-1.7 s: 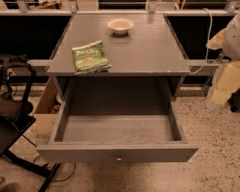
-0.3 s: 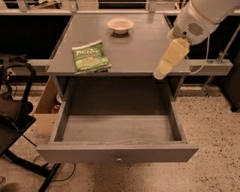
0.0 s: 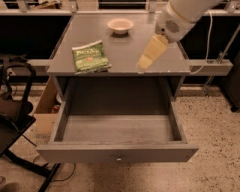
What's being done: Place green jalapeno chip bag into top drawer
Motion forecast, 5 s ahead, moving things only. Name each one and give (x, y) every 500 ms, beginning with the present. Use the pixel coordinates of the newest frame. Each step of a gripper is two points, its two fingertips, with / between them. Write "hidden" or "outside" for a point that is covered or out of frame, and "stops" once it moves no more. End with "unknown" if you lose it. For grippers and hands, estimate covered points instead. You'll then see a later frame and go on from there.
green jalapeno chip bag: (90, 58) (90, 58) (90, 58) (90, 58) (90, 58) (90, 58) (89, 59) (86, 62) (85, 63) stops
robot gripper with yellow fingers: (140, 71)/(158, 33) (127, 67)/(148, 31) (115, 68)/(136, 35) (103, 69)/(125, 40) (92, 64)/(118, 41) (80, 62)/(111, 44) (80, 63)/(101, 51) (85, 63)/(95, 57) (87, 63)/(93, 59) stops

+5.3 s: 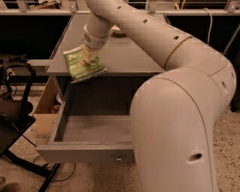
green jalapeno chip bag: (84, 64) (83, 65) (83, 66) (82, 67) (82, 67) (84, 65) (83, 64) (95, 61) (118, 69) (128, 98) (121, 125)
robot gripper with yellow fingers: (88, 62)/(92, 59) (81, 66)/(96, 58) (74, 70)/(100, 56) (69, 72)/(103, 55) (69, 72)/(102, 55) (73, 68)/(96, 56) (78, 66)/(87, 59) (90, 63)/(98, 57) (112, 69)/(120, 64) (121, 98)/(128, 93) (115, 126)/(122, 120)

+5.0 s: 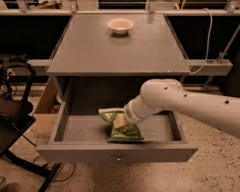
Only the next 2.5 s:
green jalapeno chip bag: (121, 125) (117, 121) (117, 120) (117, 121) stops
robot gripper with yellow fingers: (115, 126)/(122, 120) (111, 122)/(118, 116) (111, 121)/(119, 116) (106, 122)/(123, 113) (101, 122)/(127, 110) (103, 115)/(130, 102)

